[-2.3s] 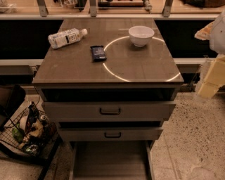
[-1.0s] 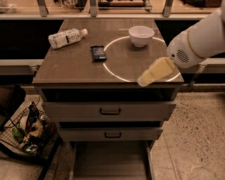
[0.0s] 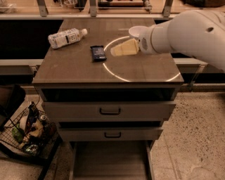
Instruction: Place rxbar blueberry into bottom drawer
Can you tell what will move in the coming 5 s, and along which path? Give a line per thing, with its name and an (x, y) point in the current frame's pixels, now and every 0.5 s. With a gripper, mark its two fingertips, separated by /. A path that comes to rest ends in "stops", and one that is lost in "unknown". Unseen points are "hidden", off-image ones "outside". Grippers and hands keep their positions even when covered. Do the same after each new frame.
robot gripper with yellow fingers: (112, 52)/(141, 35) (109, 44)/(138, 29) (99, 46)/(127, 30) (91, 46)/(119, 30) (83, 46)/(111, 31) (77, 50)/(104, 35) (73, 53)/(99, 39) (76, 54)/(101, 41) (78, 56)/(103, 43) (77, 57)/(102, 45) (78, 55)/(95, 47)

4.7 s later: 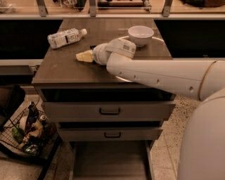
dark blue snack bar: (98, 54) (96, 55) (95, 55) (95, 54) (95, 54) (96, 47) (98, 42) (108, 51) (114, 66) (112, 95) (117, 111)
robot gripper with yellow fingers: (77, 57)/(101, 45) (79, 54)/(93, 48) (81, 53)/(90, 49) (82, 52)/(89, 48) (83, 50)/(88, 47) (83, 41)/(89, 38) (84, 36)/(89, 33) (93, 46)/(99, 42) (98, 61)/(105, 56) (96, 91)/(104, 85) (100, 107)/(108, 101)

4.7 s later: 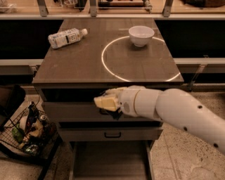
dark blue snack bar: (112, 105) (120, 115) (128, 125) (137, 137) (151, 154) (157, 166) (150, 166) (139, 165) (124, 165) (117, 167) (117, 168)
robot gripper with yellow fingers: (95, 101)/(103, 94) (103, 110)/(111, 104) (111, 120)/(119, 114) (121, 133)/(129, 126) (136, 149)/(143, 143) (144, 161)/(150, 155) (137, 161)/(144, 155) (127, 161)/(133, 156) (115, 162)/(120, 157) (108, 163)/(113, 159) (109, 165)/(114, 161)

